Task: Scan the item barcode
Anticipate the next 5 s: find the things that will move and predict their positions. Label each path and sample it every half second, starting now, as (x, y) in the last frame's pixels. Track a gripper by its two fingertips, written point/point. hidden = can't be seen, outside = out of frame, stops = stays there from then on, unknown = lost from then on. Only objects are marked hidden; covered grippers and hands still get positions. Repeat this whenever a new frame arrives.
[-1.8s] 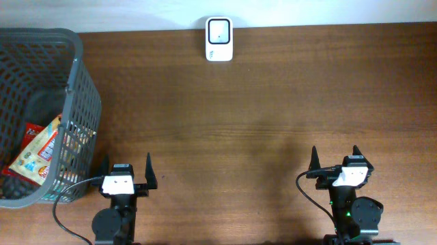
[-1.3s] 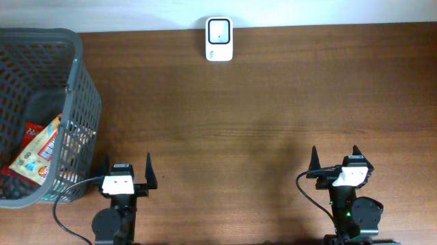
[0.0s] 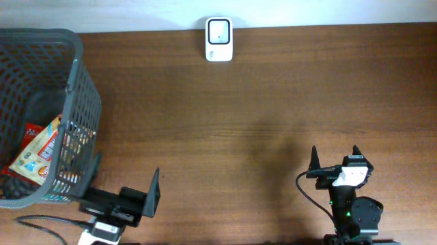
pale yellow snack bag: (48, 150) (48, 150) (48, 150) (49, 149) (22, 53) (190, 66) (253, 99) (268, 118) stops
red candy packet: (30, 150) (30, 150) (30, 150) hidden (32, 150) (32, 150) (32, 150) (32, 150) (32, 150) (32, 150) (132, 70)
robot's left gripper: (103, 148)/(155, 164) outside (3, 108)/(44, 101) (56, 150)/(72, 151) (14, 42)/(14, 42) (230, 45)/(230, 45) (250, 70)/(275, 91) outside/(3, 79) (26, 157)/(58, 145) (37, 155)/(37, 155) (49, 15)/(49, 15)

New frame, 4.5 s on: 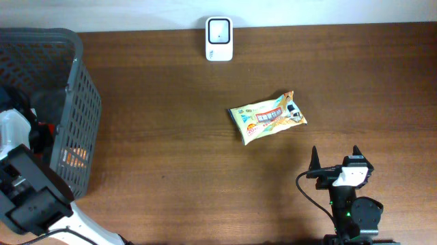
red candy packet: (32, 150) (139, 64) (207, 86) (224, 110) stops
small orange tissue pack: (75, 157) hidden (75, 157) (75, 157) (75, 157) (75, 157) (22, 81) (194, 91) (196, 84) (192, 82) (192, 82)
robot's left gripper: (37, 155)/(37, 155) (74, 17)/(74, 17) (220, 88)/(220, 88) (155, 20)/(198, 35) (0, 124)/(20, 94) (71, 172)/(80, 146) (28, 97)/(29, 91) (209, 79)/(214, 78) (182, 71)/(217, 66) (1, 92)/(31, 56) (45, 182)/(57, 150)

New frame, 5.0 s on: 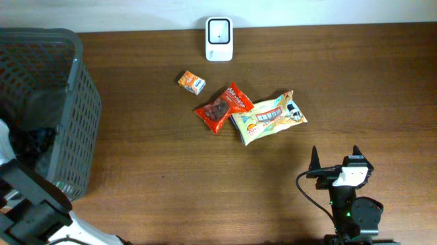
pale yellow snack bag: (268, 118) (268, 118) (268, 118) (268, 118) (268, 118) (268, 118) (268, 118) (269, 116) (278, 107) (269, 123) (256, 136)
red candy packet: (224, 108) (224, 108) (224, 108) (224, 108) (224, 108) (224, 108) (224, 108) (223, 107) (219, 106) (218, 106) (211, 107)
small teal tissue pack: (59, 191) hidden (45, 73) (148, 83) (210, 88) (209, 87) stops
robot's left gripper: (40, 179)/(53, 147) (60, 181)/(60, 181) (71, 57)/(71, 57) (227, 91)/(241, 95) (152, 53)/(192, 56) (150, 85)/(189, 87) (154, 82)/(193, 85) (159, 84)/(196, 87) stops
robot's right gripper: (315, 147)/(353, 146) (315, 147)/(353, 146) (316, 147)/(353, 146) (315, 147)/(353, 146) (315, 147)/(353, 146) (284, 165)/(310, 144) (277, 113)/(297, 127) (289, 113)/(290, 114) (307, 95)/(307, 95) (271, 101)/(279, 101) (234, 119)/(237, 119)

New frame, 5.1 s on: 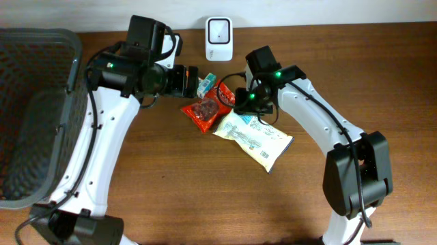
red candy packet: (210, 108) (208, 107) (207, 107) (207, 107) (208, 107) (172, 97) (150, 99) (176, 118) (175, 118) (205, 106) (244, 91)
small orange tissue pack: (192, 82) (192, 82) (190, 80) (190, 80) (190, 80) (184, 72) (182, 69) stops
small teal tissue pack: (206, 85) (206, 85) (204, 84) (204, 84) (204, 84) (194, 81) (190, 80) (190, 80) hidden hidden (190, 80)
robot's left gripper: (161, 82)/(197, 84) (132, 88)/(169, 84) (132, 88)/(168, 83) (142, 96)/(176, 88) (180, 120)/(207, 113) (190, 113)/(190, 113) (131, 83)/(131, 83) (203, 101)/(208, 103) (185, 108)/(207, 110) (205, 99)/(205, 99) (267, 69)/(267, 69)
robot's right gripper: (235, 110)/(241, 110) (215, 96)/(234, 92) (232, 72)/(233, 72) (231, 82)/(258, 84) (292, 62)/(319, 72) stops

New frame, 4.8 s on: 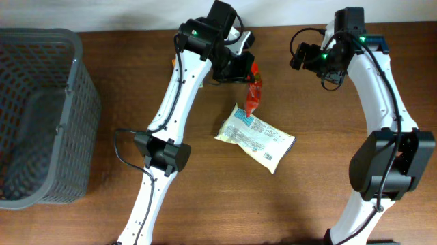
pale yellow snack bag: (255, 139) (254, 140) (253, 140) (253, 140) (253, 140) (251, 144) (247, 151) (250, 150) (263, 138) (271, 122) (264, 125)
red candy packet: (253, 88) (231, 95) (224, 96) stops
robot's left gripper: (254, 80)/(254, 80) (222, 88)/(222, 88) (161, 59)/(191, 58) (155, 68)/(187, 61) (139, 98)/(176, 95) stops
robot's right gripper: (292, 62)/(319, 72) (292, 62)/(319, 72) (292, 62)/(319, 72) (283, 90)/(309, 102) (270, 122)/(294, 120) (254, 154)/(274, 153) (247, 128)/(269, 126) (275, 95)/(276, 95) (232, 131)/(237, 130) (307, 86)/(307, 86) (233, 116)/(238, 116)

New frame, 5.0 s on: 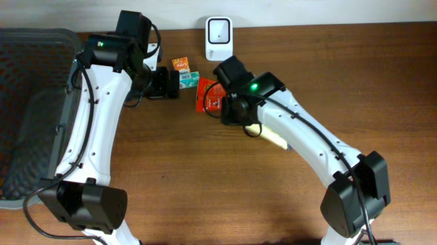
pale yellow snack bag: (264, 125) (256, 127) (249, 127) (244, 113) (238, 99) (225, 58) (211, 20) (286, 16) (401, 103) hidden (433, 133)
red candy packet: (223, 95) (223, 95) (223, 95) (223, 92) (223, 88) stops
robot's right gripper: (233, 116)/(238, 116) (246, 120)/(275, 111) (254, 127)/(259, 121) (253, 92)/(255, 91) (247, 117)/(247, 116) (235, 55)/(235, 55) (221, 29)/(221, 29) (272, 7)/(272, 7) outside (312, 42)/(330, 49) (229, 83)/(231, 83)

